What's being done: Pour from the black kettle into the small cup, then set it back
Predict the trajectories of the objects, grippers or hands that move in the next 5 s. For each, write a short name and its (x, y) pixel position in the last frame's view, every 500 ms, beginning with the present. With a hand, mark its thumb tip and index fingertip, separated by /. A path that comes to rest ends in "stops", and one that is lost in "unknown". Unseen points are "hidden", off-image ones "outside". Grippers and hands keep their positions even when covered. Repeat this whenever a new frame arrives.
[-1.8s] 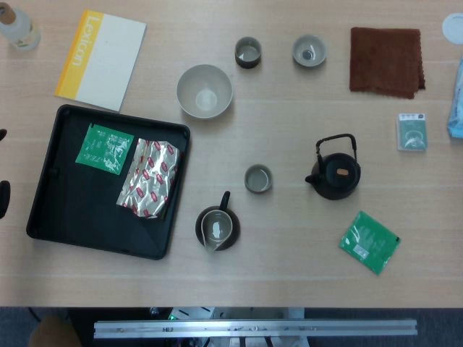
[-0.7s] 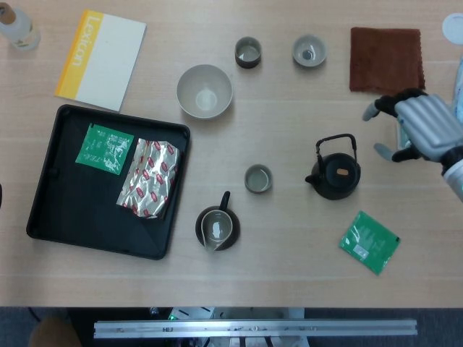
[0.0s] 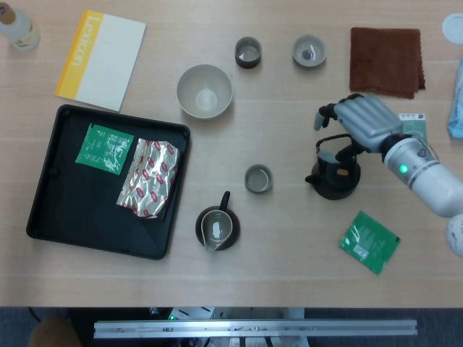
black kettle: (336, 173) (336, 173) (338, 176) (342, 181) (344, 184) (344, 185) (344, 185) (344, 185) (345, 182) (345, 177) (341, 169)
right robot hand: (319, 153)/(316, 129) (318, 162)/(318, 140) (320, 166)/(321, 143) (324, 167)/(329, 150) (329, 173)/(337, 156) (332, 182)/(339, 162) (333, 183)/(340, 169) (335, 180)/(342, 174) (335, 177)/(342, 173) (334, 168)/(342, 165) (331, 156)/(342, 154)

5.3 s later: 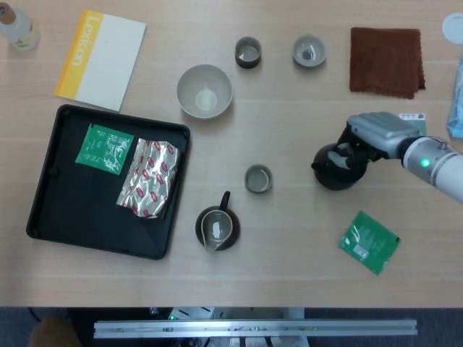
black kettle: (340, 166) (344, 159) (342, 149) (329, 145) (316, 146) (305, 148) (297, 148) (293, 147) (291, 146) (289, 144) (287, 142)
right robot hand: (329, 154)/(341, 149) (337, 141)/(347, 140) (336, 131)/(346, 131) (320, 131)/(329, 129) (304, 137)/(313, 132) (291, 143)/(298, 137) (278, 151)/(285, 144) (270, 157)/(276, 149) (266, 162)/(270, 153) (262, 165)/(266, 156) (261, 166)/(264, 157)

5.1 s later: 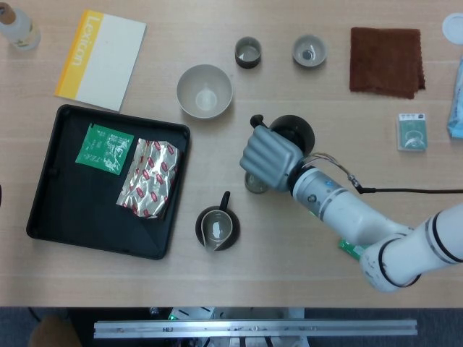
black kettle: (287, 142) (286, 143) (286, 152) (308, 163) (329, 169) (339, 174) (340, 178) (341, 181) (340, 180) stops
right robot hand: (260, 166)/(264, 157) (260, 167)/(263, 157) (261, 169)/(266, 158) (289, 166)/(295, 157) (311, 168)/(318, 160) (322, 171)/(329, 164) (324, 173)/(331, 167) (326, 175)/(333, 168) (326, 175)/(331, 167) (331, 182)/(326, 159) (340, 184)/(324, 143)

